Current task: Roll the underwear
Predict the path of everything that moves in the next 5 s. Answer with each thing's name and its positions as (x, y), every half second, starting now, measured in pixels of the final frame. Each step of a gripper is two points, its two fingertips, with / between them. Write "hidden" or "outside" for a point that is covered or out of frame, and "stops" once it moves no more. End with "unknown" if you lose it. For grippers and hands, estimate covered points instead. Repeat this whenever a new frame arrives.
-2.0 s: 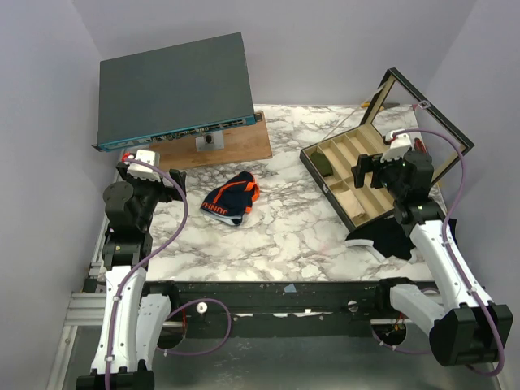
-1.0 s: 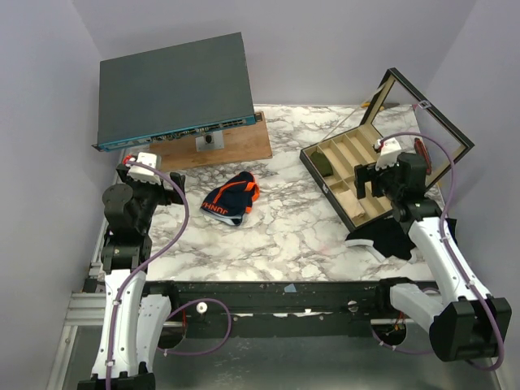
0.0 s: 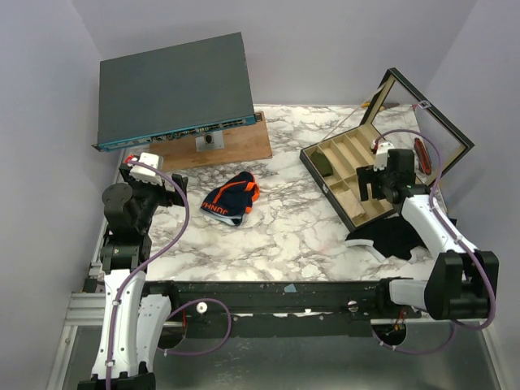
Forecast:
black compartment box with glass lid: (382, 154) (382, 154) (382, 154) (379, 145) (362, 134) stops
robot's left gripper: (154, 170)/(186, 176) (154, 170)/(187, 176) (154, 169)/(187, 176) (154, 170)/(187, 177) (154, 169)/(187, 176) (168, 177)/(197, 191) (213, 196)/(230, 221) (232, 196)/(245, 216) (233, 206)/(242, 220) (237, 205)/(243, 213) (238, 205)/(246, 216)
robot's right gripper: (364, 191)/(389, 186) (365, 193)/(380, 189) (361, 182)/(362, 182) (354, 172)/(354, 172) (342, 163)/(342, 163) (342, 166)/(345, 163) (341, 164)/(354, 155) (343, 170)/(359, 161) (340, 175)/(355, 167) (339, 178)/(354, 171) (339, 179)/(353, 172)

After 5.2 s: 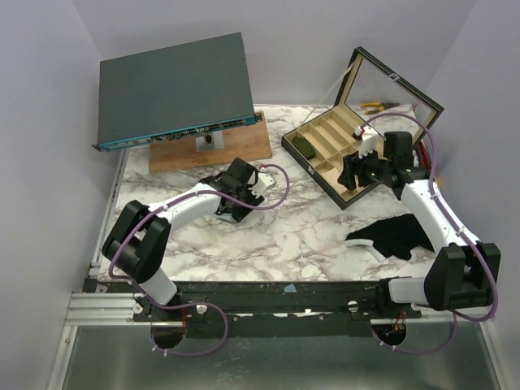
navy underwear with orange trim: (231, 199) (232, 198) (247, 191) (268, 189) (272, 193) (274, 198) (279, 203) (279, 206) stops
robot's left gripper: (239, 205)/(246, 215) (242, 205)/(243, 206) (255, 163)/(255, 163) (273, 154)/(274, 155) (286, 148)/(287, 148) (292, 155)/(292, 155) (309, 175)/(309, 175) (310, 180)/(310, 180) (308, 186)/(308, 187) (309, 187)/(309, 187) (300, 179)/(311, 187)
robot's right gripper: (339, 179)/(353, 172) (339, 180)/(353, 173) (331, 174)/(343, 163) (314, 184)/(320, 169) (290, 227)/(292, 213) (300, 196)/(308, 182) (324, 177)/(339, 164) (313, 198)/(321, 181) (310, 197)/(315, 181) (308, 194)/(309, 190) (313, 187)/(313, 187)

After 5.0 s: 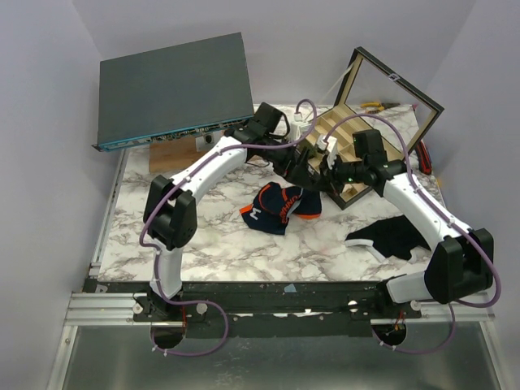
navy underwear with orange trim: (279, 208) (286, 205) (286, 205) (286, 205) (284, 198) (281, 190) (275, 191) (267, 180) (267, 203) (268, 209) (268, 208)
robot's left gripper: (300, 178)/(311, 186) (271, 188)/(284, 207) (286, 220)/(289, 243) (280, 219)/(282, 240) (279, 230)/(279, 230) (254, 171)/(254, 171) (228, 173)/(229, 173) (217, 152)/(217, 152) (230, 229)/(230, 229) (229, 215)/(229, 215) (229, 214)/(229, 215)
robot's right gripper: (313, 186)/(313, 186) (323, 178)/(323, 178) (324, 177)/(324, 177) (324, 177)/(324, 177) (324, 177)/(324, 177) (325, 161)/(325, 161) (324, 174)/(324, 174) (314, 162)/(315, 162) (320, 226)/(323, 214) (298, 238)/(300, 220) (296, 241)/(299, 224)

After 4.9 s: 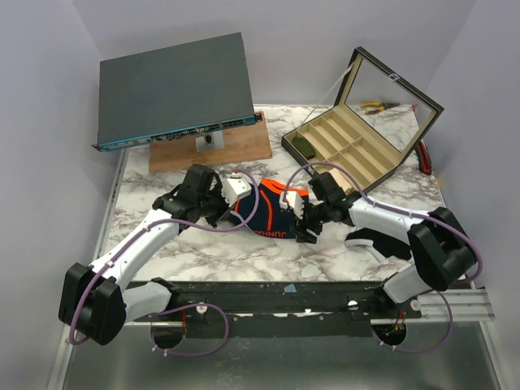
robot's left gripper: (229, 214)/(230, 215) (229, 213)/(230, 213) (224, 212)/(224, 212) (227, 215)/(227, 216) (227, 216)/(228, 216) (229, 224)/(229, 225) (232, 239)/(233, 242) (232, 235)/(235, 255) (245, 241)/(243, 262) (248, 242)/(244, 259) (249, 247)/(246, 256)
robot's right gripper: (296, 240)/(298, 223) (298, 234)/(300, 225) (306, 224)/(306, 223) (311, 216)/(312, 211) (316, 213)/(316, 213) (319, 192)/(319, 192) (320, 197)/(320, 197) stops

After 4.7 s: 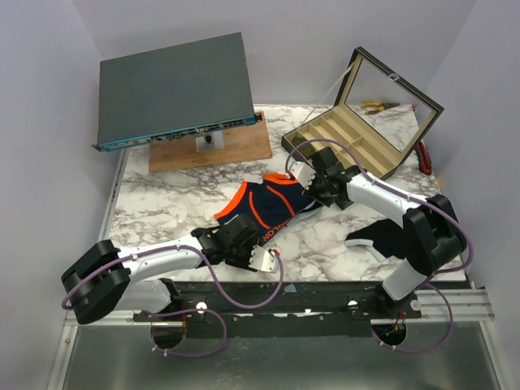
navy underwear with orange trim: (265, 210) (265, 210) (269, 202) (271, 199) (269, 203) stops
robot's left gripper: (248, 245)/(245, 258) (248, 251)/(248, 253) (244, 239)/(244, 240) (233, 221)/(233, 222) (228, 210)/(228, 210) (225, 208)/(226, 209) (213, 201)/(227, 209) (224, 199)/(235, 204) (228, 201)/(239, 207) (229, 204)/(239, 209) (233, 207)/(234, 207)
robot's right gripper: (322, 198)/(322, 198) (322, 199)/(322, 199) (326, 193)/(326, 193) (327, 183)/(327, 183) (324, 194)/(324, 194) (315, 195)/(315, 195) (315, 195)/(315, 195) (315, 195)/(315, 195) (316, 196)/(316, 196) stops

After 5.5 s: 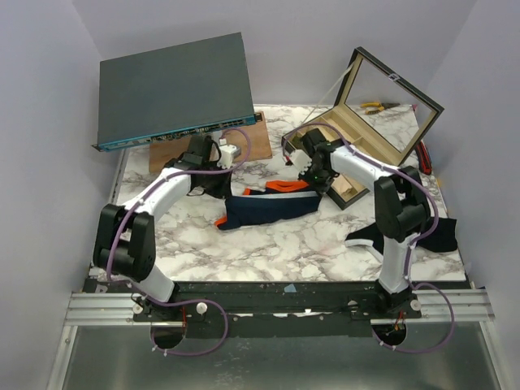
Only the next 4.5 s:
navy underwear with orange trim: (269, 205) (267, 192) (258, 166) (261, 184) (269, 225) (267, 229) stops
robot's left gripper: (231, 196)/(231, 196) (231, 192)/(231, 193) (211, 135)/(211, 135) (228, 221)/(228, 221) (240, 252)/(241, 262) (229, 235)/(234, 257) (204, 209)/(215, 227) (206, 224)/(213, 233) (212, 229)/(212, 229) (209, 231)/(212, 235)
robot's right gripper: (321, 194)/(321, 194) (323, 174)/(323, 174) (313, 125)/(313, 125) (320, 201)/(320, 201) (323, 228)/(328, 216) (321, 219)/(327, 205) (302, 213)/(308, 199) (291, 225)/(294, 208) (268, 252)/(266, 234) (242, 280)/(239, 262)

